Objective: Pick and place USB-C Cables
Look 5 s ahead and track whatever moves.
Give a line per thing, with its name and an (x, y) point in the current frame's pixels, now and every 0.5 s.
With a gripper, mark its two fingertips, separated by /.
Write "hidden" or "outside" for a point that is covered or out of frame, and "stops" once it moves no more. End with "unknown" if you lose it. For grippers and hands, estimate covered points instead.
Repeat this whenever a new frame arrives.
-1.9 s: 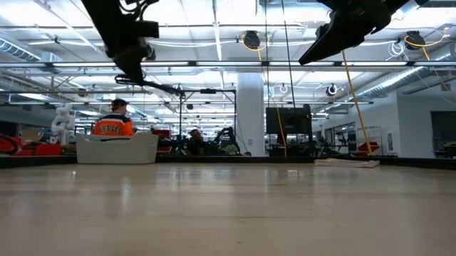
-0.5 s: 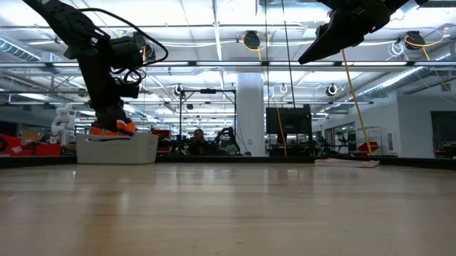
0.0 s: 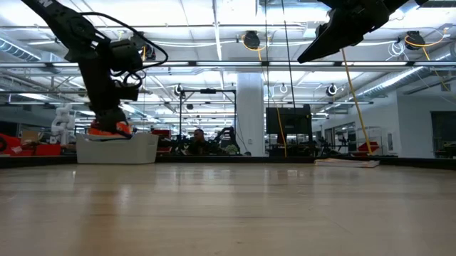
robot's left gripper: (114, 131)/(115, 133) (119, 128)/(121, 132) (115, 132)/(119, 136) (164, 101)/(168, 100) (188, 64)/(188, 63) (189, 52)/(189, 52) (180, 63)/(180, 63) (169, 69)/(169, 69) (168, 57)/(168, 57) (169, 50)/(169, 49) (168, 67)/(168, 67)
robot's right gripper: (308, 54)/(305, 57) (308, 54)/(305, 57) (308, 54)/(305, 57) (305, 50)/(302, 53) (301, 50)/(300, 51) (316, 76)/(316, 76) (341, 79)/(340, 79) (361, 78)/(361, 78) (369, 60)/(369, 60) (363, 57)/(363, 57) (359, 53)/(359, 53)

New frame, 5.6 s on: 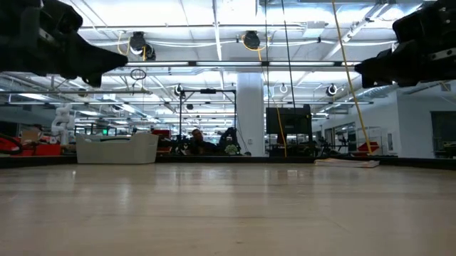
robot's left gripper: (128, 60)/(128, 59) (124, 52)/(124, 51) (124, 52)/(124, 52) (124, 53)/(124, 53) (125, 53)/(124, 53) (124, 55)/(124, 55) (125, 57)/(125, 57) (125, 61)/(125, 61) (122, 65)/(121, 64) (112, 50)/(112, 50) (107, 49)/(107, 49)
robot's right gripper: (357, 64)/(357, 64) (350, 65)/(350, 65) (345, 71)/(345, 71) (349, 71)/(349, 71) (352, 79)/(352, 79) (354, 79)/(354, 79) stops

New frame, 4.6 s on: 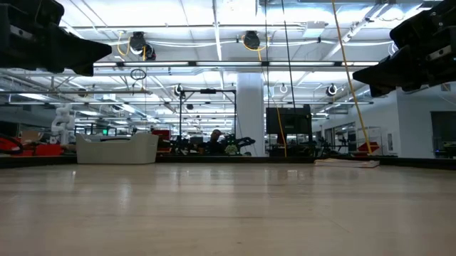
robot's left gripper: (111, 49)/(111, 49) (106, 52)/(106, 52) (106, 57)/(106, 57) (105, 58)/(105, 58) (106, 55)/(105, 55) stops
robot's right gripper: (358, 81)/(358, 81) (357, 80)/(357, 80) (357, 80)/(357, 80) (357, 80)/(357, 80) (357, 80)/(357, 80) (357, 80)/(357, 80) (357, 80)/(357, 80) (357, 80)/(357, 80) (357, 79)/(357, 79) (359, 62)/(359, 62) (359, 60)/(359, 60)

